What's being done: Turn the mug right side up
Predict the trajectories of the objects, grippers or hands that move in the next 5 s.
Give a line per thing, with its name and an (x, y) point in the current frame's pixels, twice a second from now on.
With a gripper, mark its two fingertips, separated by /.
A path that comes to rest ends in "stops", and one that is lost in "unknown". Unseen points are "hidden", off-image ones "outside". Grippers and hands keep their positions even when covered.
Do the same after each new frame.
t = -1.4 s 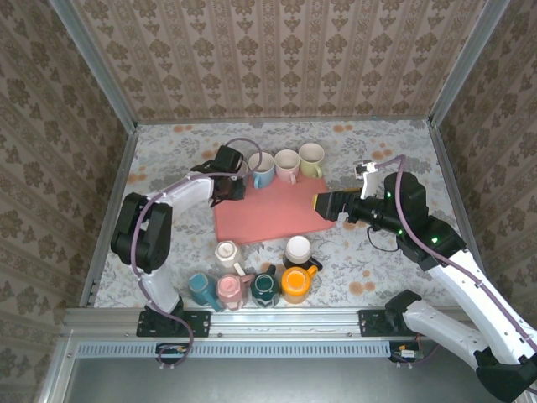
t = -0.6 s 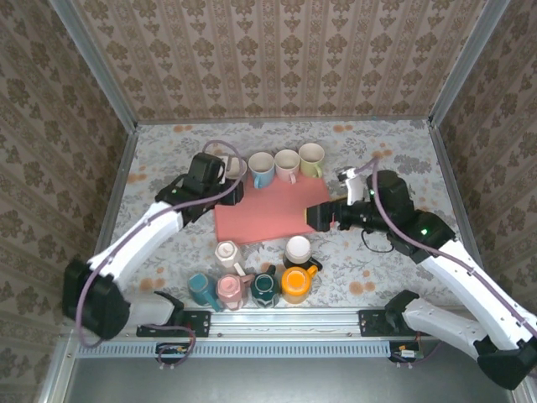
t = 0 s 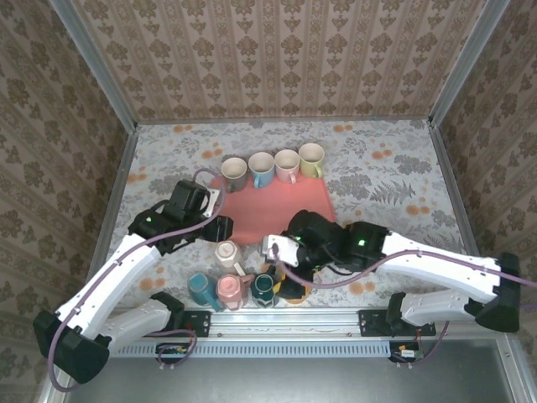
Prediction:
dark green mug: (265, 288) (265, 288) (265, 288) (267, 269) (272, 211) (276, 190) (280, 173) (281, 168) (267, 173) (250, 180) (242, 188)
robot's left gripper: (214, 224)/(229, 227) (207, 225)/(223, 229) (207, 225)/(223, 229) (207, 225)/(223, 229) (208, 224)/(224, 228) (237, 202)/(254, 207) (265, 184)/(272, 191) (276, 185)/(276, 186) (259, 194)/(260, 197) (235, 210)/(239, 211) (225, 217)/(229, 218)
robot's right gripper: (275, 286)/(278, 251) (270, 302)/(268, 268) (263, 299)/(263, 271) (264, 292)/(264, 270) (271, 215)/(287, 206) (289, 168)/(295, 182) (293, 158)/(292, 176) (294, 157)/(290, 176) (314, 165)/(315, 184) (328, 184)/(341, 196) (327, 189)/(342, 197)

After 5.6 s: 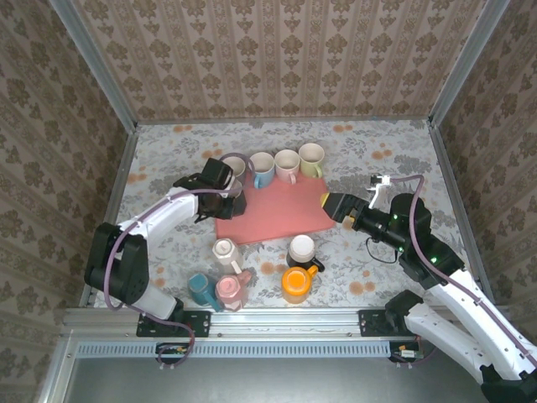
white faceted mug: (227, 254) (227, 254) (227, 254) (227, 254) (227, 254) (227, 254) (233, 242) (245, 219) (256, 195) stops
robot's left gripper: (223, 210)/(227, 211) (219, 209)/(227, 211) (213, 207)/(226, 209) (206, 219)/(230, 221) (205, 242)/(237, 241) (212, 254)/(239, 251) (211, 241)/(235, 240) (224, 215)/(247, 224) (247, 189)/(263, 197) (244, 180)/(250, 189) (247, 181)/(252, 191)
robot's right gripper: (323, 197)/(339, 202) (322, 198)/(339, 203) (320, 202)/(339, 204) (293, 224)/(315, 218) (293, 224)/(315, 218) (293, 227)/(316, 221) (294, 228)/(317, 222) (296, 219)/(317, 211) (288, 208)/(301, 204) (276, 204)/(278, 204) (265, 209)/(266, 209)

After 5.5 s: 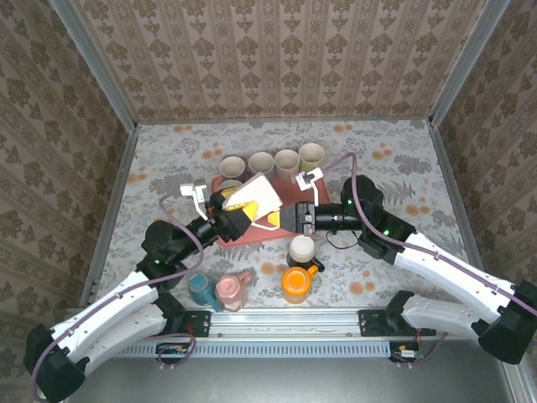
white faceted mug: (254, 200) (260, 203) (265, 206) (262, 202) (260, 193) stops
tall pink mug: (232, 290) (232, 290) (232, 290) (232, 290) (232, 290) (232, 290) (232, 290) (232, 290) (232, 291) (233, 293) (268, 255)
robot's left gripper: (248, 189)/(255, 202) (209, 195)/(230, 205) (198, 205)/(228, 220) (195, 216)/(224, 233) (195, 217)/(223, 234) (195, 216)/(225, 232) (217, 237)/(244, 258) (215, 265)/(243, 285) (220, 279)/(247, 297) (226, 285)/(245, 298) (233, 257)/(253, 273)
robot's right gripper: (269, 217)/(270, 216) (285, 222)/(288, 220) (276, 220)/(280, 217) (272, 212)/(276, 209) (267, 205)/(271, 202) (262, 206)/(277, 193) (276, 194)/(295, 181) (291, 201)/(312, 187) (294, 204)/(316, 191) stops

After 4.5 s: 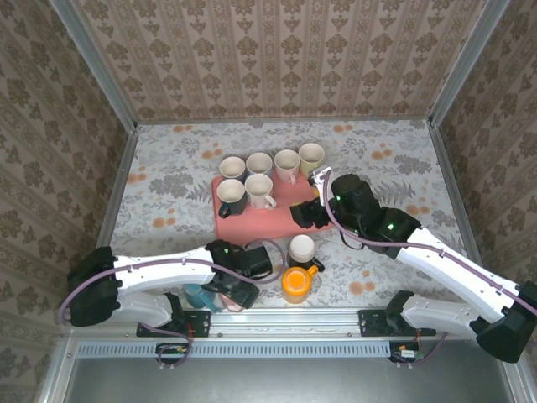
tall pink mug: (233, 293) (268, 255) (242, 210) (252, 214) (251, 212) (252, 211) (272, 194) (292, 186) (293, 193) (290, 192) (287, 191)
robot's left gripper: (226, 284)/(246, 298) (234, 253)/(254, 270) (229, 198)/(248, 223) (246, 202)/(257, 224) (244, 200)/(256, 220) (247, 201)/(256, 221) (227, 201)/(247, 231) (199, 207)/(229, 235) (201, 210)/(230, 237) (205, 213)/(232, 240) (209, 213)/(236, 240)
robot's right gripper: (293, 205)/(314, 192) (295, 204)/(316, 193) (304, 190)/(325, 183) (284, 192)/(291, 199) (270, 214)/(275, 220) (270, 218)/(271, 219) (293, 199)/(294, 200) (308, 194)/(310, 192) (304, 203)/(306, 201) (298, 203)/(300, 201) (295, 200)/(298, 197)

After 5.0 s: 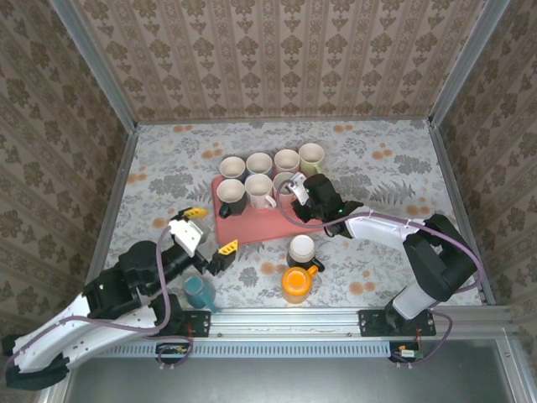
blue floral mug: (200, 292) (200, 292) (200, 292) (201, 292) (204, 291) (207, 289) (214, 270) (230, 225) (242, 195) (248, 198) (274, 192)
robot's left gripper: (208, 213)/(236, 240) (191, 214)/(226, 225) (172, 275)/(207, 262) (180, 289)/(210, 269) (188, 292)/(216, 273) (193, 295)/(220, 279) (196, 288)/(216, 277) (208, 228)/(222, 226) (243, 196)/(247, 204) (248, 199)/(249, 207) (249, 202)/(251, 212)
robot's right gripper: (295, 200)/(298, 198) (293, 191)/(312, 177) (304, 197)/(325, 188) (311, 204)/(333, 195) (309, 205)/(331, 195) (309, 205)/(331, 196) (311, 207)/(333, 197) (300, 216)/(315, 202) (280, 233)/(284, 219) (269, 227)/(271, 215) (264, 221)/(265, 220)

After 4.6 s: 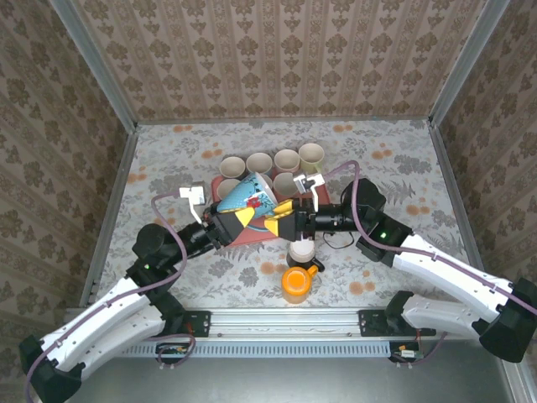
blue floral mug: (249, 199) (283, 189) (312, 181) (323, 181) (316, 185) stops
robot's left gripper: (250, 201)/(251, 209) (240, 205)/(247, 216) (202, 221)/(231, 226) (197, 225)/(227, 237) (197, 228)/(227, 242) (196, 228)/(226, 243) (202, 229)/(232, 244) (270, 225)/(296, 246) (298, 229)/(322, 249) (293, 240)/(315, 257) (297, 241)/(313, 253)
robot's right gripper: (265, 223)/(266, 215) (272, 222)/(273, 221) (324, 197)/(327, 195) (328, 196)/(332, 195) (322, 198)/(325, 197) (316, 199)/(325, 196) (318, 182)/(339, 178) (340, 191)/(364, 188) (356, 207)/(381, 203) (354, 214)/(379, 209) (352, 215)/(376, 211)

